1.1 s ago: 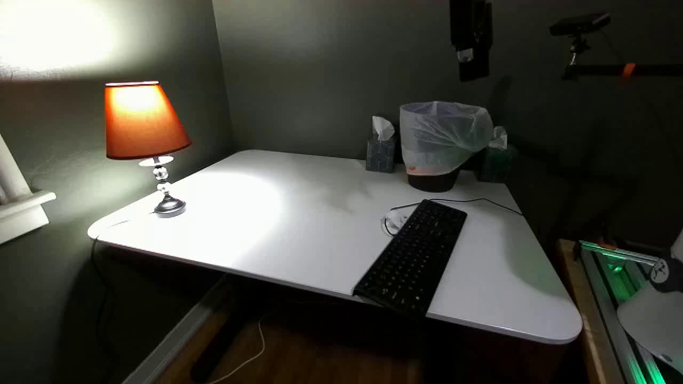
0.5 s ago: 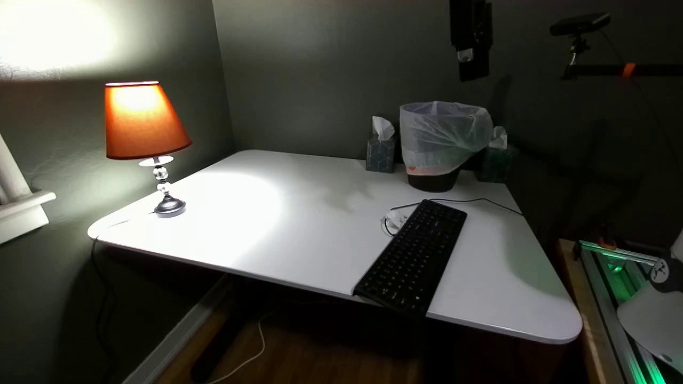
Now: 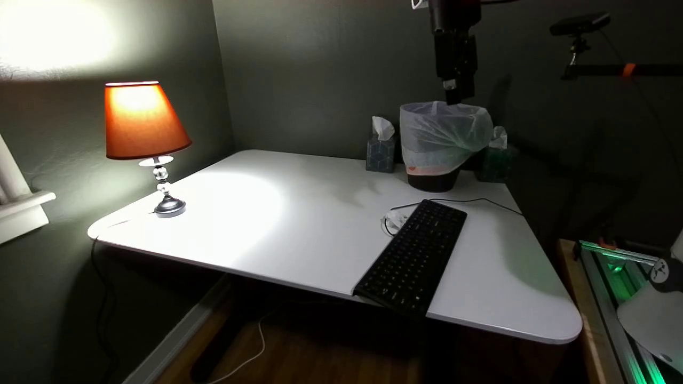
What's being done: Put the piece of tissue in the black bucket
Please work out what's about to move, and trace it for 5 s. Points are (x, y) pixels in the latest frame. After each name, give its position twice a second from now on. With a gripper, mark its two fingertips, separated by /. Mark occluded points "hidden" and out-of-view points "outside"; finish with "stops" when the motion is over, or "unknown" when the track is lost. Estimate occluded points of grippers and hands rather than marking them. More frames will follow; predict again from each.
crumpled white tissue: (396, 220) (396, 220) (396, 220) (396, 220) (396, 220) (396, 220) (396, 220) (395, 213) (394, 206) (393, 187) (391, 126)
gripper: (467, 98)/(454, 104) (435, 136)/(426, 150) (428, 162)/(421, 175) (429, 162)/(419, 174) (433, 184)/(418, 195) (418, 196)/(402, 207) (409, 204)/(393, 216) (401, 215)/(392, 221) (397, 218)/(395, 219) (396, 190)/(392, 191) (390, 128)/(386, 128)

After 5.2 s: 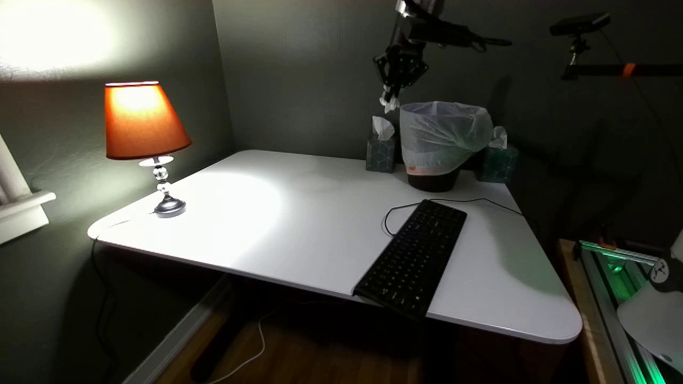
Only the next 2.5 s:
crumpled white tissue: (390, 101) (407, 63) (414, 59) hidden hidden hidden
gripper: (392, 102)/(388, 102) (410, 64)/(406, 63) (417, 60)/(413, 59) (428, 55)/(422, 53) (436, 57)/(414, 50) (454, 62)/(423, 59)

